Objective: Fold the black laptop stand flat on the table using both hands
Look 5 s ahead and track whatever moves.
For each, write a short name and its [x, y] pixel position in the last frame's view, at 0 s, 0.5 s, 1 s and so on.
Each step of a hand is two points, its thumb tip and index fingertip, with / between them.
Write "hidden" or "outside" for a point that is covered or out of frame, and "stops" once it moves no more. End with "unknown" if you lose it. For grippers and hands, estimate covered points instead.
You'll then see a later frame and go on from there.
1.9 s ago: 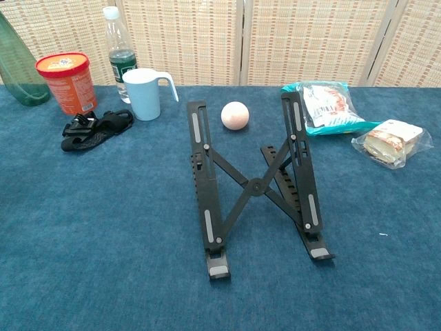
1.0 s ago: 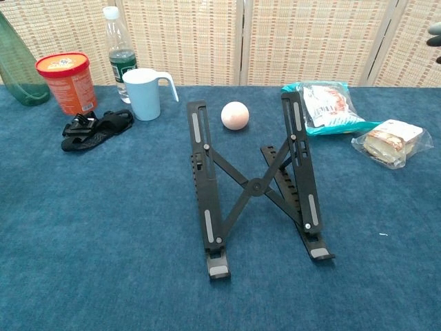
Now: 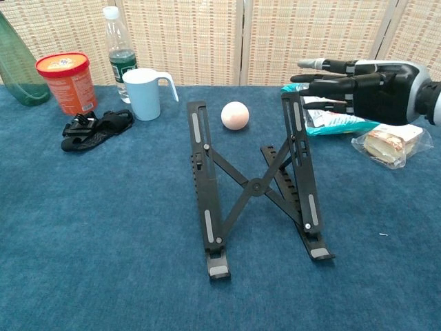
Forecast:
black folding laptop stand: [256, 185] [248, 189] [244, 194] [256, 211] [263, 219] [260, 214] [260, 215] [261, 216] [263, 219] stops
right robot hand: [300, 92]/[298, 63] [289, 87]/[273, 77] [342, 82]/[271, 71] [440, 107]/[311, 81] [440, 117]/[338, 81] [424, 139]/[306, 90] [370, 169]/[276, 118] [372, 194]/[278, 147] [384, 191]/[288, 150] [420, 121]/[314, 85] [440, 75]/[336, 42]

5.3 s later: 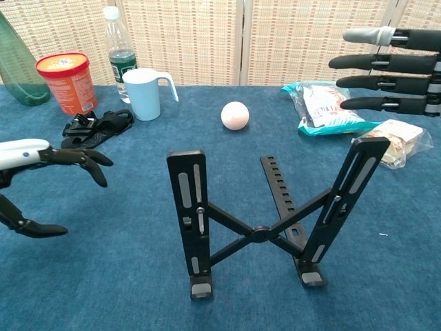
black folding laptop stand: [263, 219] [263, 219] [263, 219] [263, 219] [263, 219] [264, 220] [263, 219] [263, 219] [259, 213] [251, 209] [245, 221]
left robot hand: [66, 230]/[106, 185] [106, 264]/[148, 220] [135, 279]/[179, 232] [152, 285]/[196, 234] [155, 289]/[200, 237] [153, 288]/[197, 236] [130, 242]/[170, 193] [87, 181]/[118, 134] [53, 149]/[79, 100] [56, 140]/[83, 94] [96, 148]/[127, 109]
right robot hand: [440, 69]/[344, 36] [440, 76]/[351, 44] [440, 79]/[356, 47] [440, 81]/[360, 50] [440, 82]/[362, 50] [440, 83]/[364, 50] [440, 109]/[362, 61] [422, 155]/[338, 84] [368, 153]/[308, 77] [340, 138]/[305, 53] [363, 145]/[309, 33]

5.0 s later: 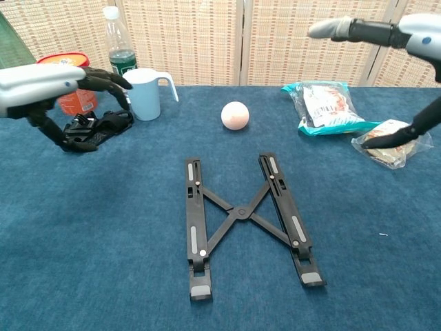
black folding laptop stand: [245, 221] [245, 221] [245, 221] [245, 221] [245, 221] [245, 221] [244, 221] [239, 219] [231, 215] [222, 212] [219, 223]
left robot hand: [96, 148]/[127, 109] [146, 179]/[189, 123] [166, 191]/[211, 134] [177, 196]/[219, 140] [178, 197]/[217, 142] [177, 200]/[215, 144] [178, 203]/[214, 147] [181, 203]/[215, 147] [182, 201]/[217, 145] [185, 200]/[219, 143] [172, 194]/[212, 137]
right robot hand: [363, 145]/[309, 33] [356, 201]/[283, 117] [357, 218]/[284, 144] [350, 227]/[277, 160] [335, 230]/[267, 167] [323, 230]/[259, 167] [309, 230]/[247, 166] [297, 225]/[236, 160] [281, 218]/[221, 150] [260, 210]/[201, 137] [254, 210]/[196, 132]

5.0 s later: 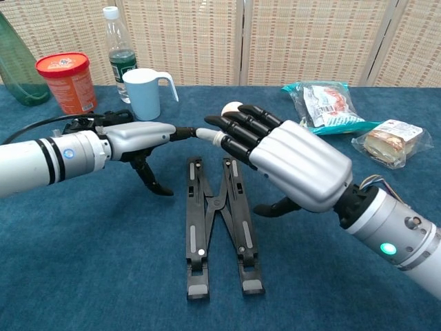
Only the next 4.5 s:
left robot hand: [172, 194]/[212, 137] [141, 161]/[169, 103] [122, 151]/[147, 91] [112, 151]/[134, 91] [110, 151]/[131, 92] [110, 152]/[131, 93] [112, 153]/[133, 93] [111, 151]/[134, 91] [80, 144]/[102, 81] [37, 140]/[56, 72]
right robot hand: [254, 210]/[196, 132] [260, 214]/[178, 130] [273, 237]/[173, 194] [271, 240]/[176, 219] [264, 241]/[172, 225] [259, 241]/[167, 224] [246, 235]/[181, 223] [241, 220]/[184, 200] [295, 183]/[231, 136] [364, 152]/[320, 88]

